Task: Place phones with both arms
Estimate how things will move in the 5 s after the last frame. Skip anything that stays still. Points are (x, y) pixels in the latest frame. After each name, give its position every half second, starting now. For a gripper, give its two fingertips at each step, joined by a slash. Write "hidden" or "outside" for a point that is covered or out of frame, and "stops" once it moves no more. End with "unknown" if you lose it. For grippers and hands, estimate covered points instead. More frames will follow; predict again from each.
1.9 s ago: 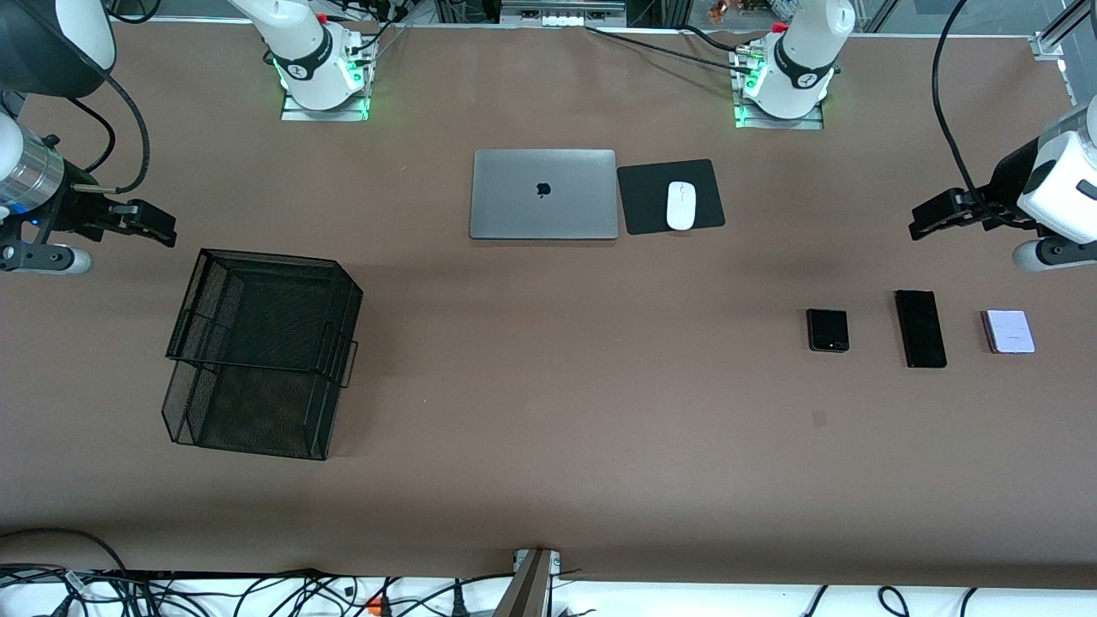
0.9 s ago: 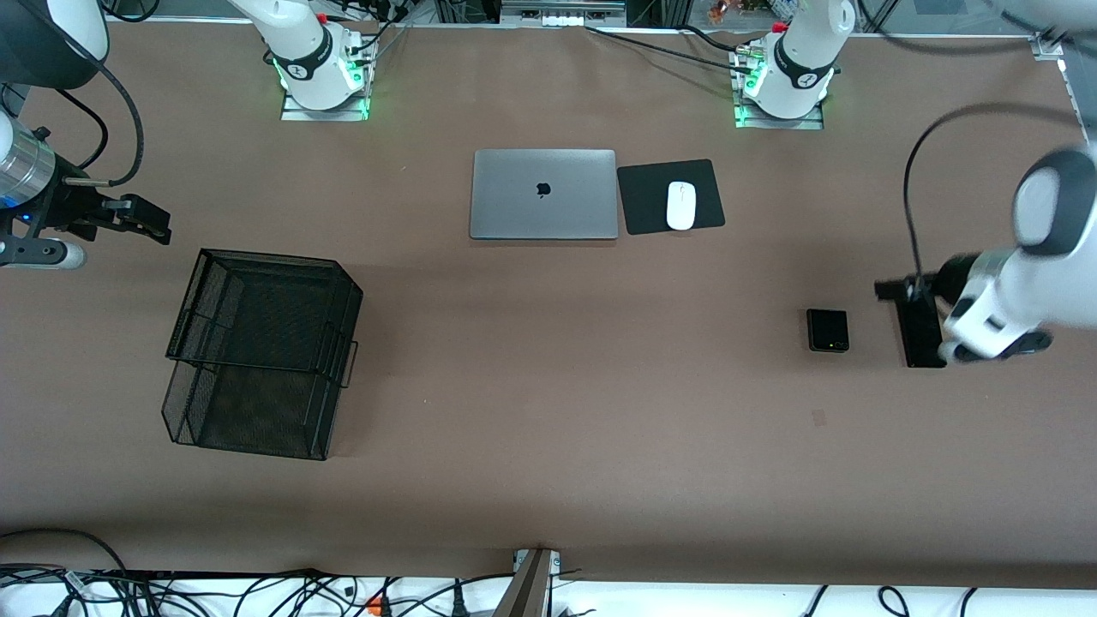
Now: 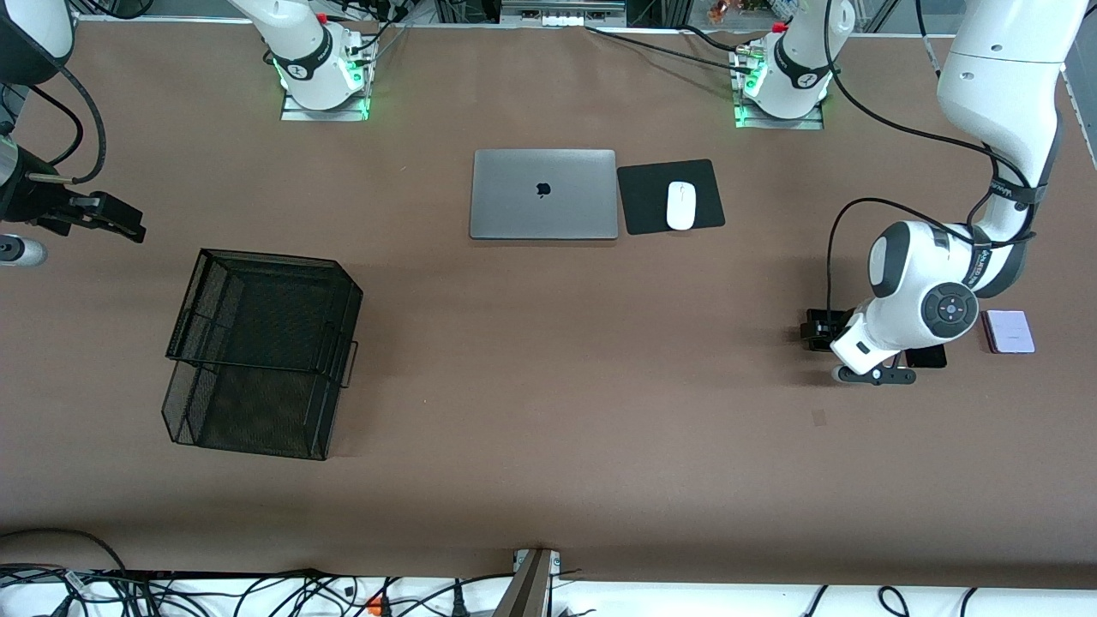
small square black phone: (828, 331) (828, 331) (828, 331) (793, 330) (688, 325) (602, 323) stops
robot's left gripper: (807, 335)/(853, 336) (808, 328)/(854, 331) (805, 324)/(848, 326) (802, 326)/(840, 330) (657, 310)/(694, 318) (577, 314)/(613, 316) (679, 319)/(728, 313) (874, 321)/(927, 314) (905, 329)/(954, 331) (903, 331)/(949, 335) (902, 331)/(941, 335)
robot's right gripper: (71, 230)/(139, 237) (76, 230)/(144, 236) (84, 234)/(151, 232) (80, 234)/(146, 231) (80, 234)/(146, 231) (81, 234)/(147, 232) (86, 235)/(152, 232) (199, 249)/(263, 242) (408, 269)/(465, 273) (533, 282)/(581, 286) (563, 288)/(607, 291)

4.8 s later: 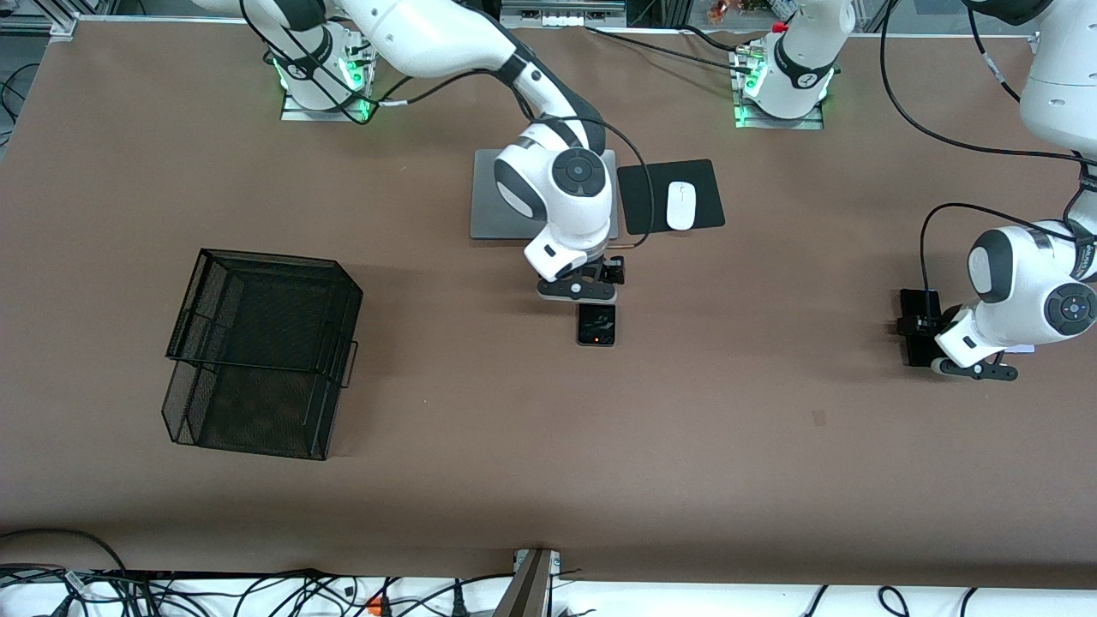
small square black phone: (596, 324) (596, 326) (595, 329) (595, 329) (595, 329) (585, 329) (562, 328) (419, 315) (298, 305) (229, 302) (229, 306)
long black smartphone: (920, 327) (917, 320) (914, 313) (897, 308) (836, 306) (798, 304) (770, 304) (663, 311) (602, 317) (578, 322) (578, 322)
robot's left gripper: (901, 330)/(946, 335) (906, 330)/(943, 333) (894, 318)/(929, 321) (880, 309)/(917, 312) (817, 312)/(856, 313) (765, 306)/(802, 305) (756, 309)/(793, 306) (639, 316)/(675, 315) (561, 322)/(597, 320) (632, 320)/(678, 313) (816, 294)/(871, 284)
robot's right gripper: (557, 286)/(603, 290) (565, 295)/(608, 298) (575, 307)/(620, 310) (570, 325)/(613, 330) (574, 328)/(618, 333) (577, 329)/(613, 331) (546, 325)/(585, 329) (388, 315)/(434, 316) (202, 293)/(249, 289) (203, 302)/(244, 301) (190, 310)/(241, 310)

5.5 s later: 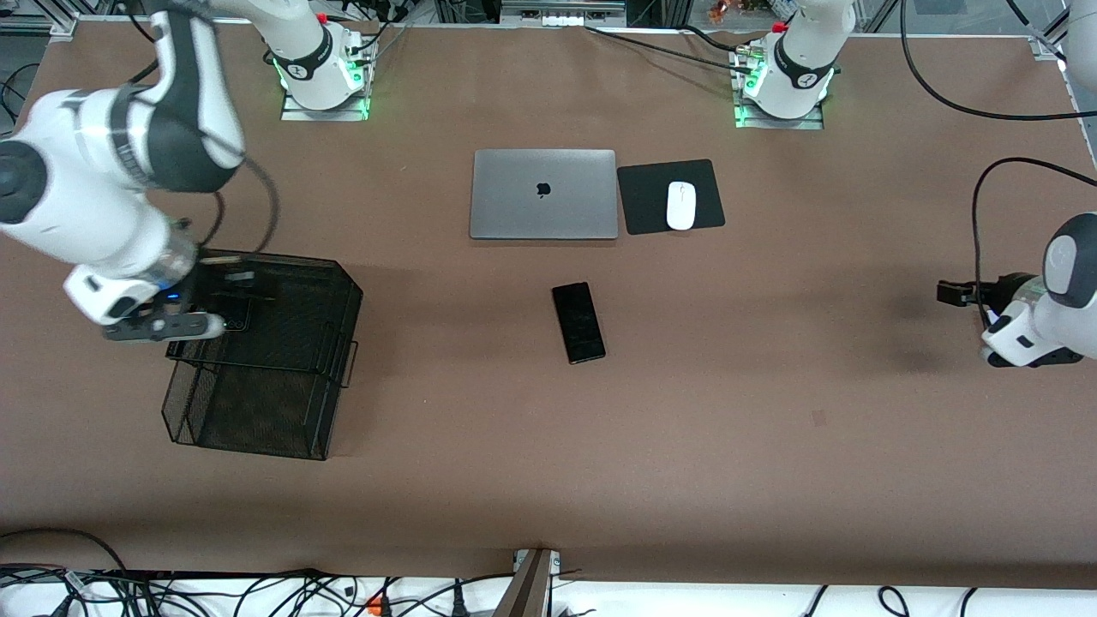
long black smartphone: (578, 322) (578, 322) (578, 322) (578, 322) (578, 322) (565, 322) (518, 320) (361, 313) (251, 311) (269, 313) (283, 315)
lavender folded phone: (1008, 331) (1008, 331) (1008, 331) (1009, 331) (1011, 331) (1013, 333) (1007, 334) (946, 329) (781, 331) (632, 332) (570, 322)
robot's left gripper: (940, 284)/(995, 279) (987, 305)/(1039, 309) (992, 311)/(1040, 314) (984, 317)/(1031, 321) (984, 330)/(1030, 332) (989, 334)/(1028, 336) (996, 338)/(1037, 340) (936, 326)/(975, 334) (747, 330)/(785, 338) (605, 332)/(641, 339) (552, 321)/(593, 328)
robot's right gripper: (211, 305)/(268, 302) (418, 285)/(473, 283) (541, 299)/(587, 289) (557, 315)/(600, 304) (554, 318)/(595, 307) (558, 318)/(593, 310) (505, 307)/(547, 304) (331, 291)/(377, 293) (222, 296)/(267, 295) (248, 306)/(290, 307) (264, 309)/(305, 310)

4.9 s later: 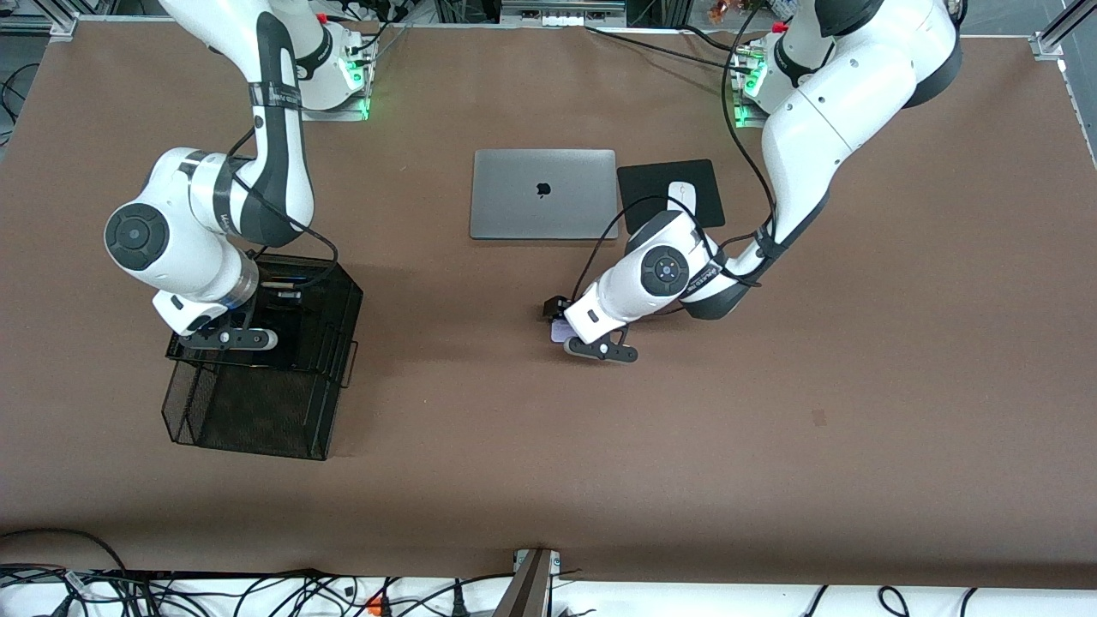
lavender folded phone: (571, 322) (569, 322) (569, 322) (569, 322) (569, 322) (569, 322) (569, 322) (569, 322) (567, 322) (495, 338) (383, 363)
robot's left gripper: (551, 317)/(590, 325) (633, 341)/(680, 342) (780, 312)/(839, 318) (892, 289)/(962, 293) (929, 260)/(997, 258) (918, 240)/(985, 238) stops
robot's right gripper: (263, 309)/(305, 310) (267, 302)/(308, 304) (260, 306)/(310, 308) (244, 301)/(302, 299) (412, 290)/(467, 299) (536, 294)/(583, 304) (547, 312)/(590, 320) (549, 315)/(592, 323) (552, 317)/(589, 323) (528, 308)/(569, 315) (363, 347)/(413, 349)

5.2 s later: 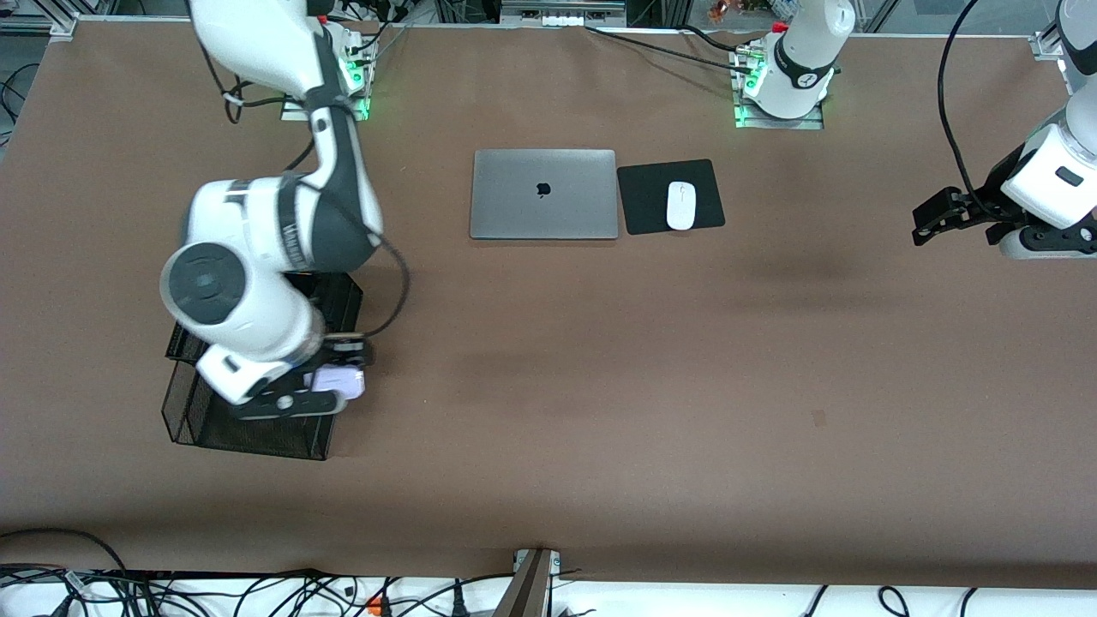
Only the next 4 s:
lavender folded phone: (338, 374) (285, 399) (250, 417) (261, 413) stops
robot's right gripper: (299, 368)/(351, 366) (199, 414)/(250, 406) (229, 415)/(273, 409) (216, 414)/(267, 408) (176, 374)/(230, 368) (169, 322)/(229, 321) (158, 256)/(224, 259) (85, 217)/(150, 224) (71, 213)/(139, 216)

